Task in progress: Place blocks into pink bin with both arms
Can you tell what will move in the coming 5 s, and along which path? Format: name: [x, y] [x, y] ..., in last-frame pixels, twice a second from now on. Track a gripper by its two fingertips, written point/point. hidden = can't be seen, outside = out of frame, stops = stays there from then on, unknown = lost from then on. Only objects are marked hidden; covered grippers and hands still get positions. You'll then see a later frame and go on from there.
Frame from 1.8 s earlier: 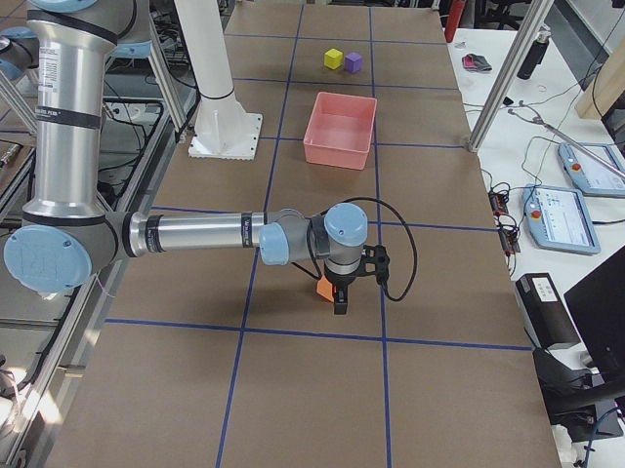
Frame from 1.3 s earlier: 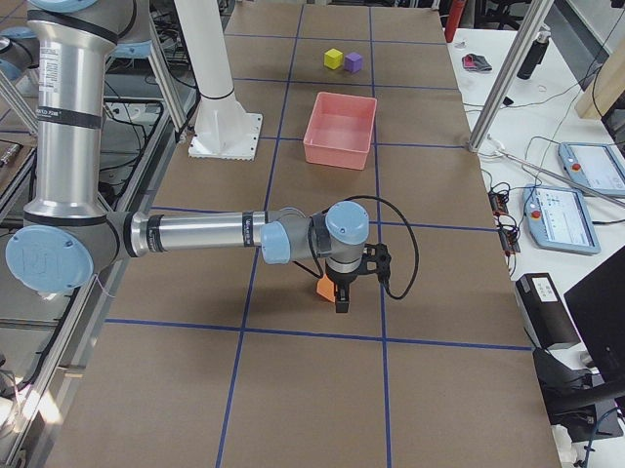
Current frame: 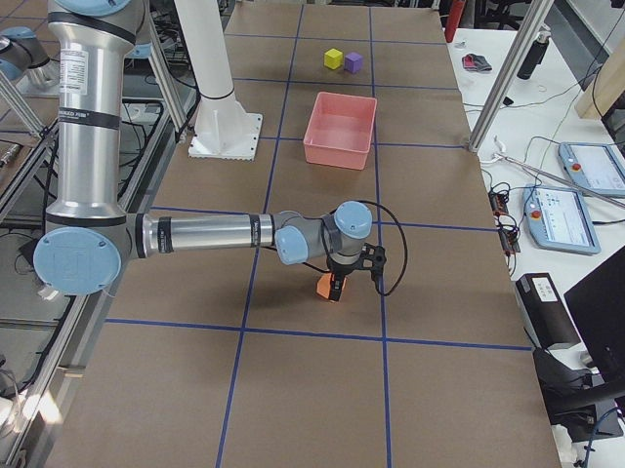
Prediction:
orange block: [328, 289] [328, 289] [328, 289] [335, 262] [343, 228] [349, 195] [345, 164] [342, 133] [343, 132] [347, 142] [350, 149]
robot's left gripper: outside outside outside outside outside [340, 16]/[341, 22] [340, 28]/[335, 36] [338, 33]/[331, 41] [335, 41]/[328, 49] [339, 48]/[331, 55] [337, 53]/[329, 61]
robot's right gripper: [338, 268]/[332, 296] [338, 273]/[329, 298] [337, 273]/[328, 298] [341, 267]/[335, 283] [349, 228]/[343, 244] [360, 182]/[352, 196] [361, 135]/[353, 147] [349, 118]/[341, 129] [341, 122]/[333, 132] [341, 121]/[330, 136] [351, 123]/[337, 139]

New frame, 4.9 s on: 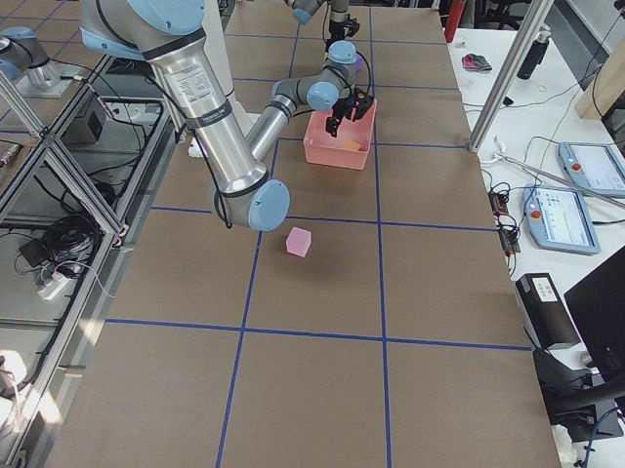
pink block: [298, 242] [298, 242] [298, 242] [298, 242] [298, 242] [299, 243] [303, 235] [311, 217] [317, 186] [322, 150] [327, 125]
yellow block: hidden hidden hidden [339, 64] [337, 78] [336, 92] [333, 104] [330, 111] hidden hidden hidden
robot's left gripper: [338, 51]/[330, 59] [335, 57]/[329, 62] [332, 59]/[329, 64] [341, 59]/[342, 62] [347, 69]/[349, 74] [340, 88]/[341, 94] [331, 103]/[332, 111] [328, 109]/[328, 118] [337, 92]/[338, 103] [356, 53]/[353, 63] [368, 47]/[360, 56]
robot's right gripper: [347, 120]/[334, 136] [350, 153]/[337, 171] [331, 206]/[320, 226] [326, 234]/[314, 254] [318, 230]/[305, 250] [305, 228]/[293, 248] [303, 228]/[293, 244] [325, 187]/[316, 201] [344, 114]/[335, 124] [333, 111]/[325, 120] [325, 120]/[317, 128]

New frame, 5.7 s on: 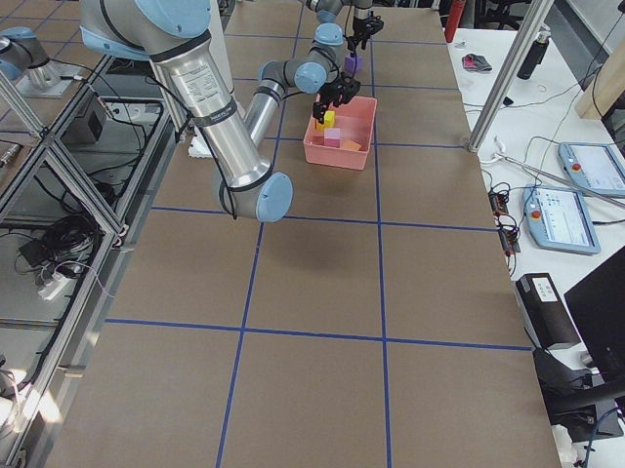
purple block: [353, 62] hidden hidden hidden hidden hidden hidden [330, 102] hidden hidden hidden
robot's left gripper: [362, 50]/[352, 57] [363, 52]/[353, 59] [362, 54]/[352, 62] [359, 58]/[349, 66] [357, 62]/[350, 68] [360, 67]/[357, 72] [354, 82]/[353, 85] [330, 111]/[329, 116] [327, 129]/[326, 135] [324, 130]/[323, 140] [336, 113]/[335, 122]
robot's right gripper: [334, 108]/[321, 123] [342, 107]/[328, 123] [348, 112]/[333, 128] [351, 116]/[337, 133] [359, 123]/[345, 141] [363, 145]/[352, 164] [364, 162]/[354, 183] [364, 168]/[354, 188] [365, 175]/[356, 196] [367, 176]/[358, 196] [371, 181]/[363, 202]

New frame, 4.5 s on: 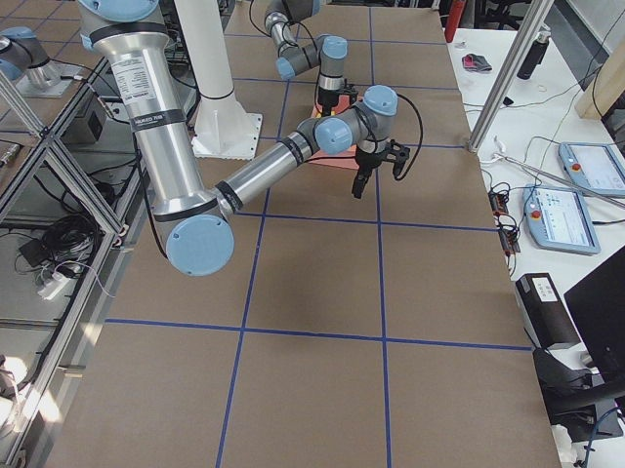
robot's left gripper: [325, 130]/[323, 140] [335, 116]/[334, 125] [357, 70]/[355, 78] [370, 27]/[365, 35] [371, 2]/[367, 10] outside/[364, 4] outside outside stops
robot's right gripper: [367, 176]/[357, 196] [370, 179]/[362, 200] [375, 207]/[372, 230] [371, 231]/[369, 256] [366, 246]/[365, 274] [360, 254]/[359, 283] [363, 255]/[363, 285] [368, 254]/[368, 284] stops

